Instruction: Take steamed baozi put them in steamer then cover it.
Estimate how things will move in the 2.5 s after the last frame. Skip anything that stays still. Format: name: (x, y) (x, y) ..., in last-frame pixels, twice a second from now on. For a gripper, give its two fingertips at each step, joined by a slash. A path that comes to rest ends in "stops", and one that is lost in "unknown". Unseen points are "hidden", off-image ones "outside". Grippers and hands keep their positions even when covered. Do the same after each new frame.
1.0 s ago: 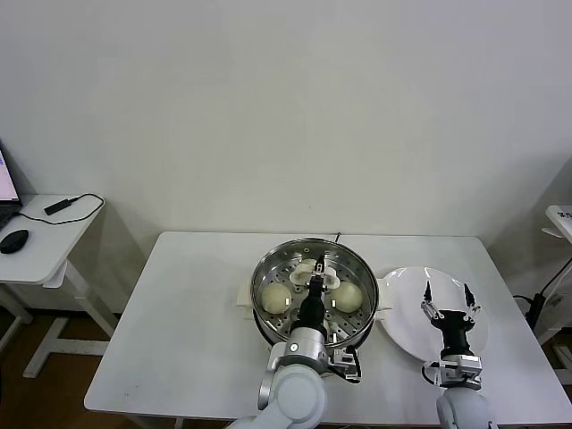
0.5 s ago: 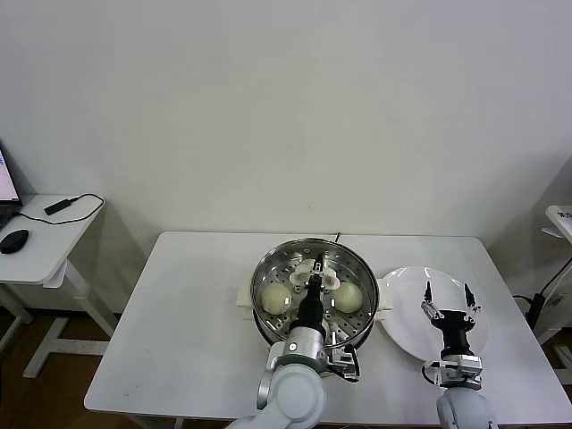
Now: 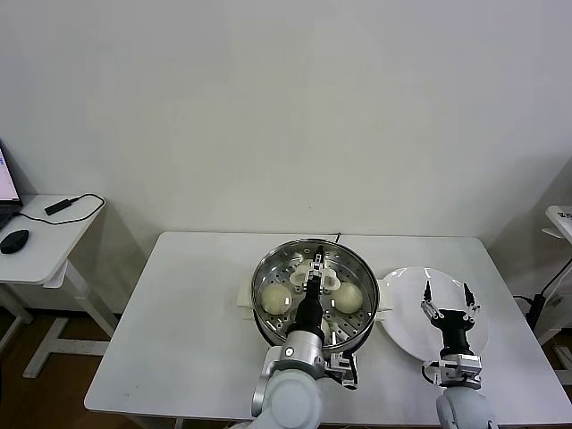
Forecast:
robot's left gripper: (320, 246)/(319, 265) (313, 251)/(314, 279) (264, 226)/(281, 256) (206, 214)/(242, 233) (179, 231)/(216, 241) (170, 249)/(207, 258)
robot's right gripper: (468, 283)/(430, 280) (467, 281)/(429, 278) (466, 282)/(428, 280) (460, 287)/(424, 284) (457, 291)/(422, 289) (457, 304)/(421, 302)

